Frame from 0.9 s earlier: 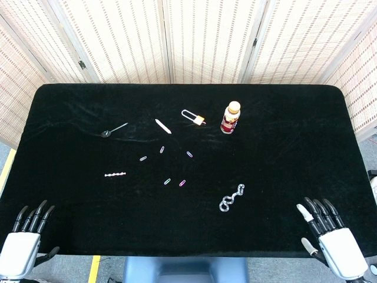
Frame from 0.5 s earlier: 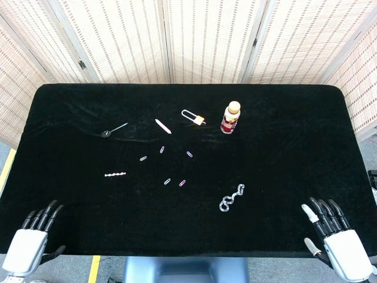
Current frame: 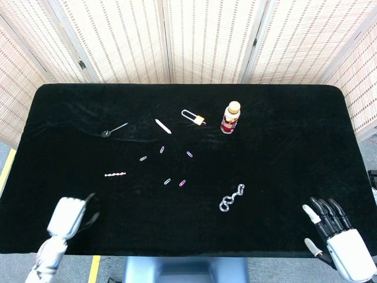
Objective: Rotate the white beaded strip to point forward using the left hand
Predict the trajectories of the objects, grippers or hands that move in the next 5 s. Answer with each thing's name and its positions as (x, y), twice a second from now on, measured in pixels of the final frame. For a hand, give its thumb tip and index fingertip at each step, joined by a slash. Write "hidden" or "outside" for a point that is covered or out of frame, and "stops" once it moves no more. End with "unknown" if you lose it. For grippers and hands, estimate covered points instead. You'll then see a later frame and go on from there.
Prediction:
white beaded strip: (115, 175) (115, 175) (115, 175) (115, 174) (115, 173) (124, 175) (146, 179) (165, 177) (170, 178) (142, 176) (125, 179)
light blue paper clip: (167, 182) (167, 182) (167, 182) (167, 182) (167, 182) (167, 182) (167, 182) (168, 181) (166, 181) (138, 178) (121, 181)
left robot hand: (98, 213)/(94, 193) (123, 182)/(122, 171) (115, 179)/(115, 169) (114, 178)/(112, 171) (115, 177)/(112, 171) (124, 178)/(121, 172) (147, 182)/(143, 177) (166, 180)/(162, 175) (171, 181)/(167, 175) (142, 179)/(139, 174) (126, 181)/(122, 177)
right robot hand: (306, 239)/(304, 206) (312, 232)/(313, 196) (315, 229)/(317, 192) (314, 228)/(316, 191) (313, 227)/(314, 190) (313, 228)/(315, 192) (317, 231)/(319, 195) (323, 232)/(328, 195) (326, 232)/(333, 195) (322, 233)/(327, 196) (315, 233)/(317, 197)

